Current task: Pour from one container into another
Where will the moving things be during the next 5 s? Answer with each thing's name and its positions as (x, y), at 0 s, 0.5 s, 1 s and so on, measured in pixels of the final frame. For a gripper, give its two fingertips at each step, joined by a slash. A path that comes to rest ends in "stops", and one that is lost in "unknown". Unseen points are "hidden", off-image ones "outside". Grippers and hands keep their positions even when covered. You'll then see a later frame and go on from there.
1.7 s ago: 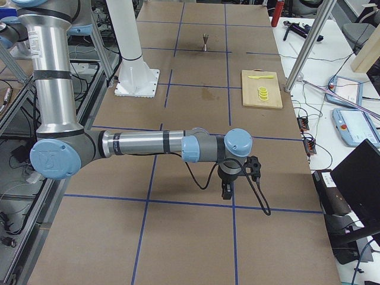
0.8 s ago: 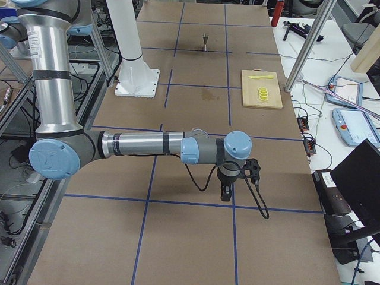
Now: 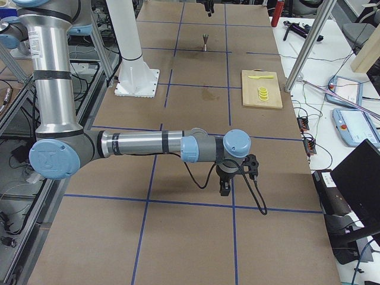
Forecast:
robot's left gripper: (214, 17)/(211, 20) (206, 20)/(204, 22) (202, 27)/(201, 31) (199, 31)/(198, 37) (199, 33)/(198, 39) (200, 39)/(199, 45) (201, 43)/(200, 50) (203, 44)/(203, 50) (205, 43)/(205, 49) stops
robot's right gripper: (221, 171)/(222, 192) (219, 168)/(222, 187) (217, 167)/(222, 187) (217, 167)/(222, 186) (217, 166)/(222, 186) (218, 166)/(223, 185) stops

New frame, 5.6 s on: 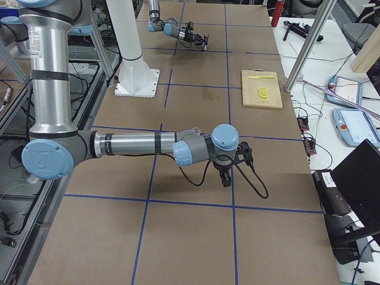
robot's right gripper: (219, 163)/(224, 182) (220, 154)/(226, 173) (214, 141)/(220, 158) (208, 131)/(213, 148) (208, 126)/(211, 141) (200, 125)/(202, 139) (191, 119)/(192, 131) (189, 120)/(189, 132) (191, 124)/(191, 136) (191, 126)/(191, 138) (191, 129)/(192, 140)

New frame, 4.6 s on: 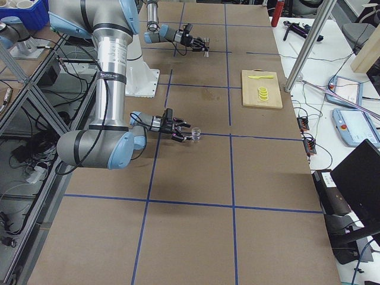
steel jigger: (207, 48) (207, 48) (207, 48) (207, 48) (207, 48) (206, 48) (206, 51) (206, 57) (206, 63) (204, 69) (204, 70)
small clear glass cup: (196, 134) (196, 134) (196, 134) (196, 134) (196, 134) (198, 126) (201, 111) (204, 89) (206, 72) (205, 63) (205, 60)
robot's left gripper: (209, 52)/(208, 54) (209, 52)/(208, 53) (209, 52)/(208, 53) (209, 52)/(208, 53) (209, 52)/(208, 53) (209, 52)/(208, 54) (209, 53)/(208, 55) (209, 58)/(208, 60) (209, 69)/(207, 71) (207, 73)/(205, 75) (206, 76)/(204, 77)
robot's right gripper: (191, 127)/(191, 139) (192, 129)/(192, 141) (195, 128)/(195, 140) (196, 130)/(196, 141) (197, 131)/(197, 141) (199, 130)/(199, 137) (205, 110)/(205, 116) (208, 87)/(209, 93) (208, 71)/(209, 77) (207, 64)/(209, 70) (207, 61)/(209, 65)

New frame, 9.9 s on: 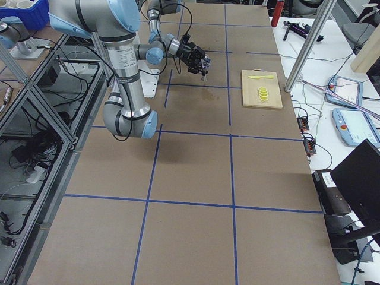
steel jigger: (204, 71) (205, 71) (206, 67) (209, 57) (209, 45) (206, 31) (207, 32) (207, 35) (205, 39) (204, 42) (204, 42)
small clear glass cup: (205, 61) (206, 61) (206, 66) (205, 84) (204, 100) (204, 109) (204, 108) (204, 107) stops
robot's left gripper: (207, 77)/(205, 78) (207, 76)/(205, 78) (209, 73)/(207, 75) (212, 62)/(211, 64) (211, 47)/(210, 49) (209, 35)/(207, 37) (210, 35)/(209, 36) (209, 40)/(208, 42) (206, 45)/(205, 47) stops
robot's right gripper: (206, 67)/(210, 62) (206, 67)/(209, 64) (207, 67)/(209, 69) (206, 86)/(208, 91) (206, 106)/(207, 111) (206, 110)/(207, 116) (206, 108)/(207, 114) (206, 107)/(208, 113) stops

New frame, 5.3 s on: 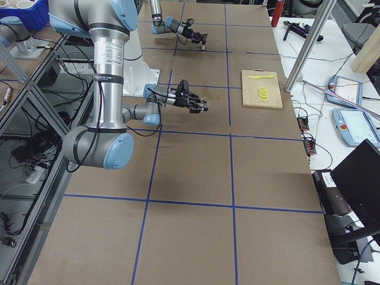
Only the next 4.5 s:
small clear glass cup: (205, 103) (205, 102) (205, 102) (205, 102) (205, 102) (205, 103) (204, 108) (202, 119) (200, 130) (198, 132)
robot's left gripper: (206, 46)/(205, 47) (206, 46)/(205, 47) (206, 46)/(204, 48) (205, 43)/(202, 48) (204, 43)/(200, 48) (198, 39)/(191, 45) (197, 35)/(190, 40) (202, 27)/(195, 32) (205, 23)/(198, 27) (206, 22)/(199, 27)
robot's right gripper: (206, 104)/(208, 110) (207, 102)/(208, 108) (207, 102)/(208, 108) (207, 101)/(208, 107) (207, 101)/(208, 107) (207, 102)/(208, 107) (207, 107)/(208, 113) (206, 121)/(206, 127) (202, 130)/(203, 137) (199, 131)/(200, 137)

